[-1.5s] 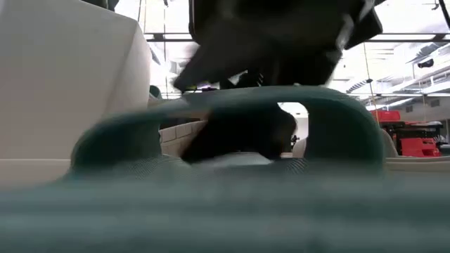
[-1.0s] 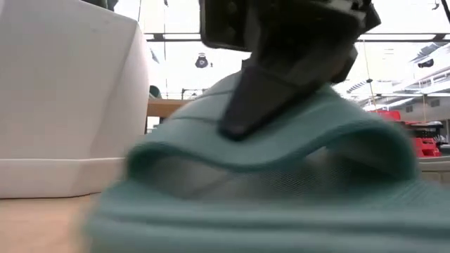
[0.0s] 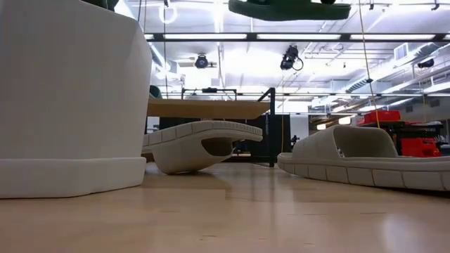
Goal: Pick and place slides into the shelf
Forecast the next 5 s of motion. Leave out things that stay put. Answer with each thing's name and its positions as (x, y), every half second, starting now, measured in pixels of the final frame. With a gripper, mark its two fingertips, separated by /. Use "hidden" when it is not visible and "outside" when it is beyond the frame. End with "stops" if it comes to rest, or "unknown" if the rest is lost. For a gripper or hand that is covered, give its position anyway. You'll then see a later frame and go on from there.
green slide sandal: (290, 3) (264, 4) (239, 5) (226, 1) (215, 0) (212, 0) (210, 1) (209, 2) (207, 2) (203, 1) (202, 1)
robot's left gripper: (92, 20)/(91, 19) outside outside outside outside (172, 6)/outside (180, 4)/outside outside outside outside outside

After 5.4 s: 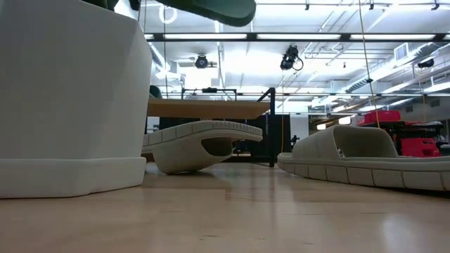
green slide sandal: (202, 2) (203, 5) (204, 6) (206, 8) (206, 9) (205, 8) (205, 24) (204, 45) (204, 66) (190, 73) (178, 79)
robot's right gripper: outside outside outside outside outside outside outside (205, 33)/(208, 38) (210, 67)/(211, 72) (196, 72)/(198, 78) (186, 79)/(188, 84)

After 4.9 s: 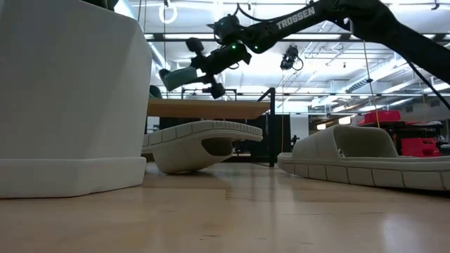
green slide sandal: (179, 78) (177, 82) (177, 82) (177, 82) (177, 84) (177, 85) (175, 86) (174, 89) (174, 89) (172, 89) (171, 92)
robot's right gripper: (184, 76)/(186, 81) (182, 81)/(185, 86) (182, 82)/(185, 86) (182, 82)/(185, 86) (184, 86)/(186, 90) (182, 85)/(185, 90) (179, 82)/(186, 93) (179, 86)/(188, 97) (179, 87)/(189, 98) (175, 84)/(192, 101) (177, 86)/(196, 102)

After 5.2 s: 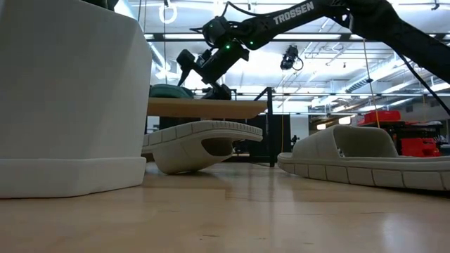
robot's right gripper: (178, 86)/(196, 102) (183, 88)/(199, 101) (199, 72)/(211, 81) (249, 46)/(253, 54) (304, 75)/(311, 87) (336, 91)/(335, 103) (343, 107)/(350, 121) (349, 119)/(364, 134) (336, 133)/(364, 152) (329, 145)/(359, 166) (327, 164)/(354, 180)

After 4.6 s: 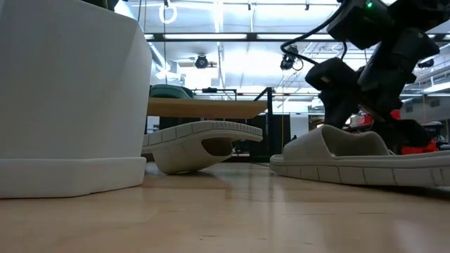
beige slide sandal: (364, 160) (365, 163) (367, 146) (365, 56) (336, 8) (315, 8) (264, 12) (253, 11) (243, 16) (236, 17) (232, 17)
robot's left gripper: outside outside outside outside outside outside outside (191, 5)/outside (197, 10)/outside (198, 14)/outside (199, 7)/outside
robot's right gripper: (324, 149)/(354, 170) (329, 167)/(353, 181) (329, 149)/(334, 152) (331, 70)/(334, 75) outside outside outside outside (230, 6)/(231, 7) (224, 1)/(224, 2) outside

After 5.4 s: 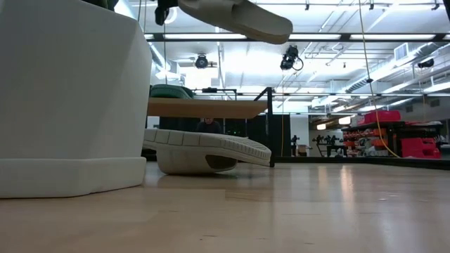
beige slide sandal: (234, 15) hidden hidden hidden hidden hidden hidden hidden hidden hidden (220, 11)
robot's left gripper: (199, 7)/(199, 4) (187, 5)/(187, 3) outside outside outside outside outside outside outside outside outside
robot's right gripper: outside outside outside/(267, 5) outside outside outside outside/(218, 5) outside/(224, 7) outside outside (239, 3)/(240, 7)

